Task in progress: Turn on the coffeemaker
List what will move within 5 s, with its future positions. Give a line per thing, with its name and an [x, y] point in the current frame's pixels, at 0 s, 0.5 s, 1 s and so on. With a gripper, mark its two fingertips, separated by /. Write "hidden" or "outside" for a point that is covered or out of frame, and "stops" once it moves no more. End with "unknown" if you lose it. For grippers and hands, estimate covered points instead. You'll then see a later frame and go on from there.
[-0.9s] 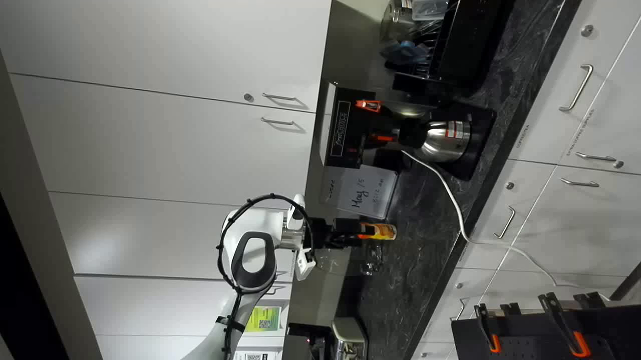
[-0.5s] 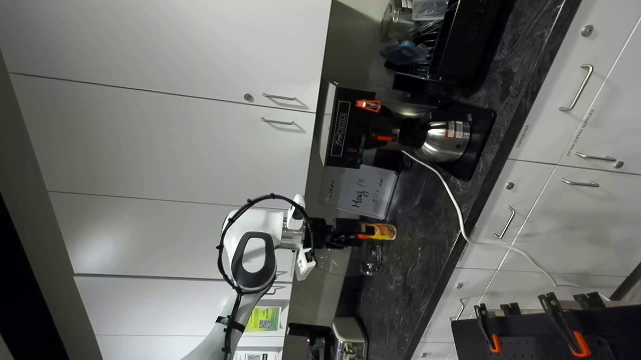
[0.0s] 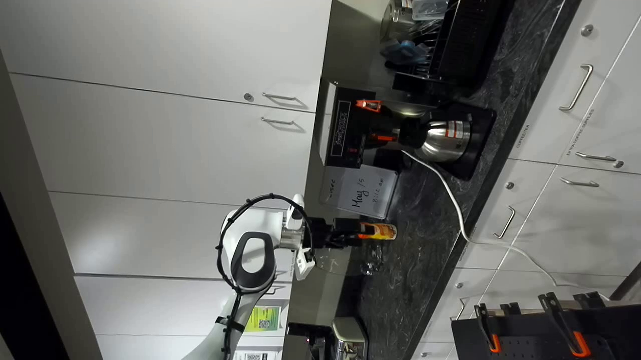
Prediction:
gripper: [373, 230]/[362, 242] [362, 228]/[352, 241] [361, 213]/[351, 234] [360, 198]/[353, 230] [359, 194]/[352, 226] [361, 165]/[360, 199] [369, 151]/[368, 186] [367, 155]/[367, 179] [363, 158]/[363, 161] stops

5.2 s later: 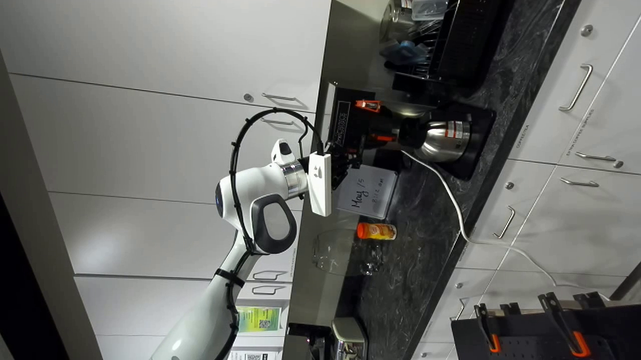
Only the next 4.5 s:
gripper: [358, 157]/[358, 158] [353, 155]/[353, 155] [354, 153]/[354, 153] [354, 150]/[354, 151] [356, 148]/[356, 148] [355, 148]/[355, 149] [355, 148]/[355, 149] [353, 148]/[353, 148] [353, 149]/[353, 149] [342, 162]/[342, 163]

